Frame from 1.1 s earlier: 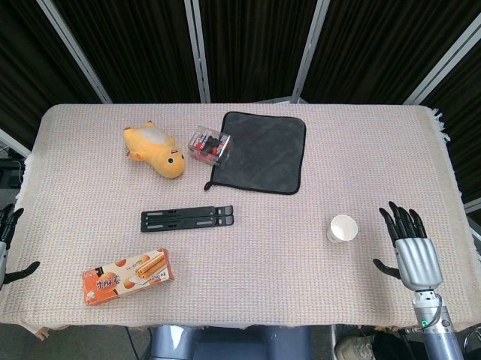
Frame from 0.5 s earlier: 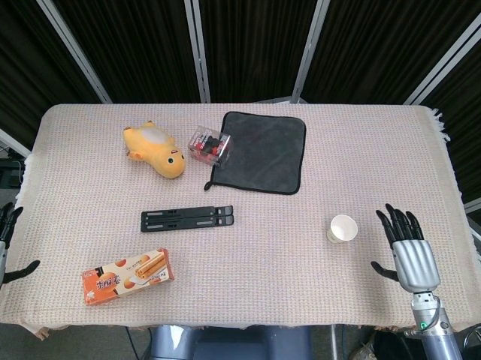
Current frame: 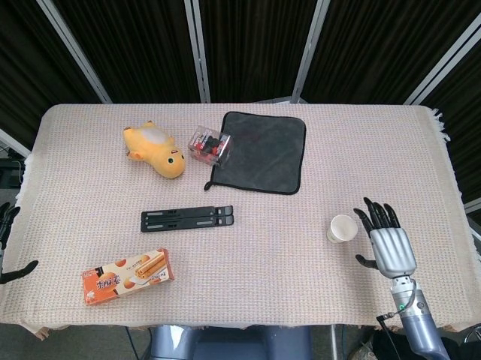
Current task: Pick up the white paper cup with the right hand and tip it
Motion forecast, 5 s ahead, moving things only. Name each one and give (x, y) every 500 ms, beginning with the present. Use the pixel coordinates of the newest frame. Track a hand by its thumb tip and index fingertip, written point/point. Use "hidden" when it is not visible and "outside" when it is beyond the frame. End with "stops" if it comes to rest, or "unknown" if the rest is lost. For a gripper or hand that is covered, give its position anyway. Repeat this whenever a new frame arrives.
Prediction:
white paper cup: (342, 229) (342, 229) (342, 229) (337, 231) (323, 228) (331, 224) (337, 222) (337, 221) (338, 223) (324, 225) (309, 229)
left hand: (38, 261)/(20, 207) (40, 262)/(23, 208) (41, 262)/(26, 208) (43, 262)/(27, 208) (42, 261)/(26, 207) (42, 261)/(26, 207) (42, 261)/(27, 207) stops
right hand: (356, 256)/(354, 209) (345, 250)/(341, 208) (340, 245)/(337, 211) (337, 241)/(337, 218) (323, 238)/(326, 216) (330, 236)/(334, 205) (333, 234)/(337, 201) (327, 233)/(329, 205) (327, 233)/(328, 213) (313, 234)/(317, 215) (300, 237)/(306, 217)

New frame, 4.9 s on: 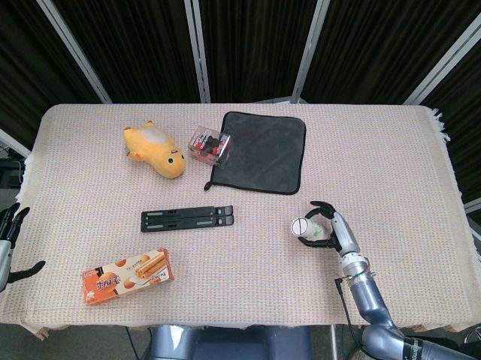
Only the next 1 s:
white paper cup: (308, 229) (314, 228) (322, 233)
right hand: (298, 238)/(305, 218) (305, 236)/(312, 217) (316, 238)/(325, 219)

